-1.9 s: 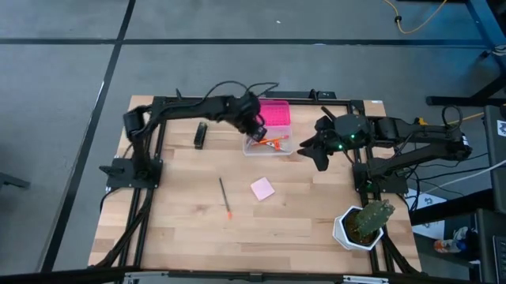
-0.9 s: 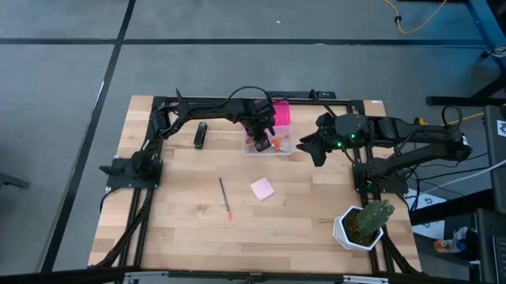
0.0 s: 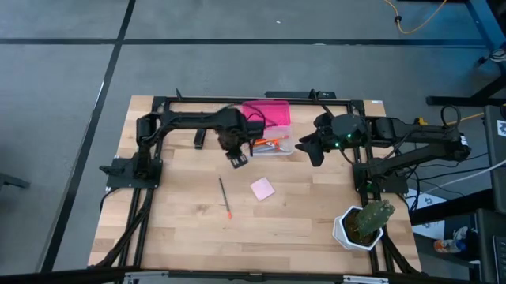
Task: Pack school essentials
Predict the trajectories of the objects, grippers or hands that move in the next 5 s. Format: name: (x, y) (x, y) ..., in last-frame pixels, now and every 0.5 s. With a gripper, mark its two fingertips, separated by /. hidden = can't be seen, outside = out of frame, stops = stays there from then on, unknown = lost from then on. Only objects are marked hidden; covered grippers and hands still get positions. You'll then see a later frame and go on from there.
gray pencil with orange eraser cap: (225, 198) (225, 198) (225, 198) (225, 198) (226, 198) (228, 196) (233, 189) (238, 183) (254, 144) (256, 122) (263, 133)
robot's left gripper: (228, 150)/(231, 155) (222, 180)/(227, 184) (222, 189)/(228, 190) (224, 197)/(230, 197) (224, 198)/(230, 198) (221, 199)/(226, 198) (221, 198)/(221, 198) (237, 186)/(237, 186) (257, 139)/(257, 139) (255, 122)/(255, 122) (264, 134)/(264, 134)
robot's right gripper: (296, 146)/(300, 140) (318, 149)/(319, 142) (324, 158)/(324, 150) (324, 159)/(324, 151) (324, 159)/(324, 151) (324, 159)/(324, 151) (324, 159)/(324, 151) (324, 159)/(324, 151) (324, 157)/(324, 150) (322, 132)/(327, 128) (315, 132)/(321, 129)

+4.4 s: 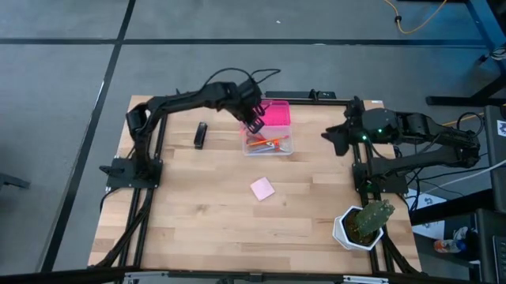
gray pencil with orange eraser cap: (255, 119) (263, 133) (266, 136) (270, 140) stops
robot's left gripper: (255, 121)/(255, 121) (261, 132)/(261, 132) (267, 135)/(267, 135) (266, 134)/(267, 135) (262, 132)/(264, 134) (247, 125)/(249, 128) (211, 110)/(214, 113) (194, 105)/(197, 108) stops
robot's right gripper: (322, 135)/(326, 131) (317, 131)/(323, 128) (308, 133)/(314, 130) (308, 135)/(314, 132) (308, 136)/(313, 133) (308, 137)/(313, 134) (308, 137)/(313, 134) (307, 135)/(313, 132) (296, 136)/(304, 133) (292, 131)/(300, 128) (291, 130)/(298, 128)

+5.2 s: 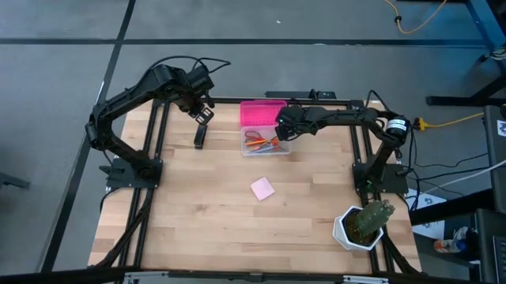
light blue pen: (261, 149) (261, 149) (261, 149) (261, 149) (260, 149) (257, 150) (256, 151) (255, 151) (259, 152) (265, 153) (270, 155)
robot's right gripper: (291, 128)/(298, 125) (288, 128)/(295, 125) (286, 130)/(292, 127) (296, 127)/(304, 124) (291, 129)/(297, 126) (287, 129)/(294, 126) (280, 128)/(287, 125) (282, 137)/(288, 133) (282, 138)/(288, 135) (287, 135)/(288, 135) (292, 132)/(293, 132)

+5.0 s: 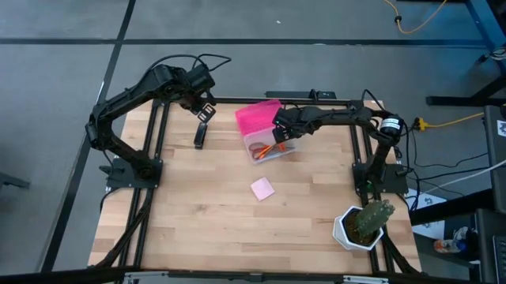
light blue pen: (270, 155) (270, 155) (270, 155) (270, 155) (265, 160) (265, 162) (265, 162) (261, 162) (255, 163) stops
gray pencil with orange eraser cap: (275, 145) (275, 145) (274, 145) (274, 145) (270, 151) (270, 154) (270, 154) (266, 155) (260, 155) stops
clear pencil box with pink lid: (266, 131) (266, 131) (266, 131) (266, 131) (263, 136) (264, 138) (264, 138) (261, 138) (256, 138) stops
red-handled scissors: (266, 148) (266, 148) (265, 148) (265, 148) (263, 152) (263, 155) (263, 155) (260, 155) (253, 155) stops
orange pencil: (272, 147) (271, 147) (271, 147) (270, 147) (267, 152) (267, 155) (267, 155) (264, 155) (259, 155) stops
robot's right gripper: (292, 132)/(293, 132) (291, 135)/(292, 134) (292, 130)/(293, 130) (291, 132)/(291, 132) (289, 137)/(289, 137) (289, 141)/(290, 141) (294, 139)/(300, 136) (293, 152)/(299, 150) (288, 162)/(293, 160) (265, 151)/(268, 147) (256, 143)/(259, 139)

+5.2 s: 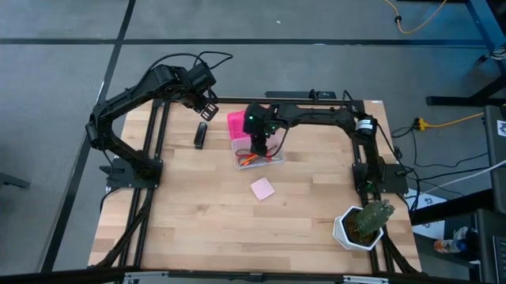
robot's right gripper: (252, 141)/(253, 136) (254, 144)/(254, 139) (255, 138)/(255, 132) (259, 138)/(260, 133) (264, 135)/(266, 132) (265, 135)/(265, 132) (265, 135)/(265, 132) (266, 135)/(265, 132) (265, 133)/(264, 129) (265, 130)/(265, 127) (281, 145)/(282, 141)

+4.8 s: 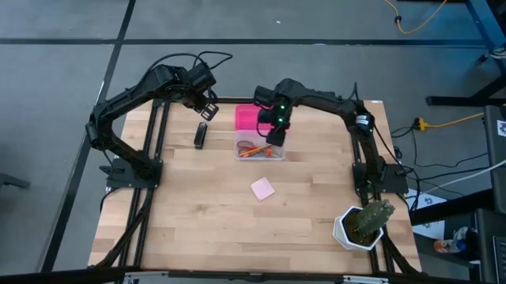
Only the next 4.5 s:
robot's left gripper: (200, 102)/(203, 104) (200, 102)/(203, 105) (200, 102)/(203, 104) (200, 102)/(203, 105) (200, 104)/(203, 106) (194, 120)/(198, 122) (191, 129)/(197, 133) (196, 124)/(209, 128) stops
robot's right gripper: (276, 141)/(277, 138) (292, 154)/(293, 150) (307, 171)/(309, 168) (291, 173)/(297, 165) (269, 183)/(274, 175) (270, 179)/(276, 171) (271, 181)/(276, 173) (275, 183)/(280, 174) stops

